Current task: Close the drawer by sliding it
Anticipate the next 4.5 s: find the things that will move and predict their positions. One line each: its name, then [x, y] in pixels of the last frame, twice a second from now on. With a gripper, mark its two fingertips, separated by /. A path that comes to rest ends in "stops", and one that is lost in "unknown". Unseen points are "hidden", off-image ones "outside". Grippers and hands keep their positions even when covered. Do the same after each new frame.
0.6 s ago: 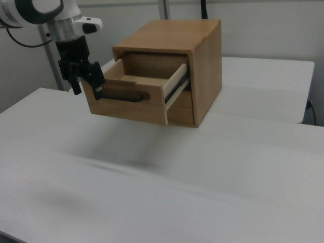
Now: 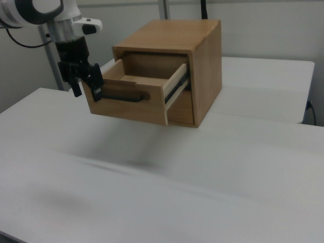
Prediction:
wooden drawer with black handle: [135, 90] [135, 90] [136, 90] [141, 84] [146, 79] [151, 72] [156, 65] [158, 62] stops
gripper: [97, 100]/[79, 96] [92, 102]/[87, 101] [102, 108]/[100, 108] [114, 104]/[112, 103] [127, 92]/[125, 91] [138, 81]/[136, 81] [145, 74]/[143, 73] [146, 65]/[144, 64] [130, 91]/[125, 90] [105, 96]/[89, 92]

